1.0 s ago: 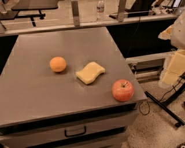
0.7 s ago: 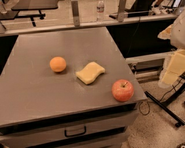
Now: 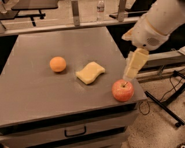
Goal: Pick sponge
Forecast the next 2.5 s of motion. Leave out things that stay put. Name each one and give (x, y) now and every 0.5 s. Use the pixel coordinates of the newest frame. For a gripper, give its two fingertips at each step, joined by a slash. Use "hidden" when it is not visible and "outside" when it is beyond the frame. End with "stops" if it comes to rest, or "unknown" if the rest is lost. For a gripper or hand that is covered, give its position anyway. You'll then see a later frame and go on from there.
yellow sponge: (90, 73) (90, 73) (90, 73) (90, 73) (90, 71) (91, 68)
robot gripper: (127, 79)/(122, 38) (106, 81)/(101, 45) (92, 82)/(89, 50) (91, 84)/(88, 56) (90, 81)/(87, 59) (89, 76)/(87, 60)

